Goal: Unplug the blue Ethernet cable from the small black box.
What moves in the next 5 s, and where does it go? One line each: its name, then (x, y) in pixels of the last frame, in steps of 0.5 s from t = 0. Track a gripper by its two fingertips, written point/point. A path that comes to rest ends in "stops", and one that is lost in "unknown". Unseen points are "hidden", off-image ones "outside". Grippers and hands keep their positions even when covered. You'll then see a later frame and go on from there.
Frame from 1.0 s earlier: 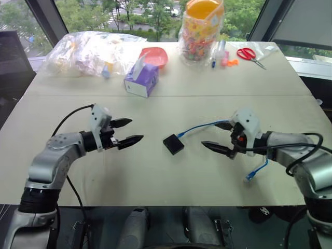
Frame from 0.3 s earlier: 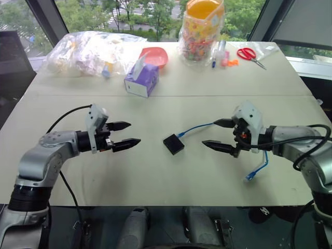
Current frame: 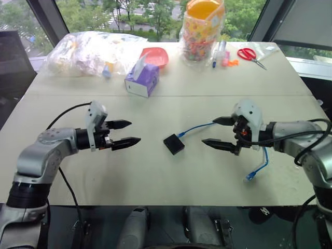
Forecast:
small black box: (174, 144) (174, 144) (174, 144) (170, 143) (163, 140) (164, 109) (157, 111) (156, 111) (150, 118) stops
blue Ethernet cable: (242, 128) (242, 128) (242, 128) (238, 127) (236, 130) (232, 122) (229, 125) (228, 126) (222, 127) stops
left gripper: (132, 123)/(141, 139) (136, 119)/(146, 135) (136, 120)/(147, 136) (133, 121)/(144, 137) (134, 121)/(145, 137) (145, 115)/(154, 130) (155, 110)/(161, 125) (159, 114)/(163, 119) (153, 120)/(155, 127) stops
right gripper: (212, 121)/(201, 141) (198, 106)/(191, 128) (189, 116)/(188, 136) (176, 124)/(180, 144) (173, 132)/(173, 136) (176, 102)/(176, 106) (170, 103)/(169, 107) (170, 103)/(169, 108) (169, 100)/(163, 129) (169, 112)/(161, 123) (166, 112)/(159, 123)

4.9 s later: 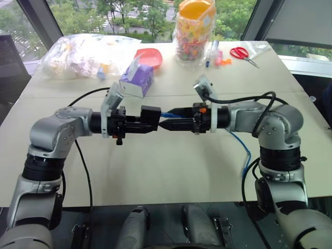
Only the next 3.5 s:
small black box: (150, 118) (150, 119) (150, 120) (148, 119) (145, 119) (150, 118) (155, 121) (159, 125)
blue Ethernet cable: (222, 128) (222, 128) (225, 130) (240, 134) (255, 137) (262, 142) stops
left gripper: (153, 121)/(156, 128) (153, 122)/(155, 130) (153, 122)/(156, 130) (151, 122)/(153, 129) (148, 122)/(150, 129) (152, 120)/(155, 127) (155, 120)/(162, 131) (158, 120)/(169, 134)
right gripper: (167, 112)/(158, 124) (164, 114)/(160, 120) (165, 115)/(162, 119) (180, 108)/(177, 112) (195, 102)/(193, 104) (202, 105)/(199, 108) (204, 115)/(196, 122) (207, 125)/(192, 136)

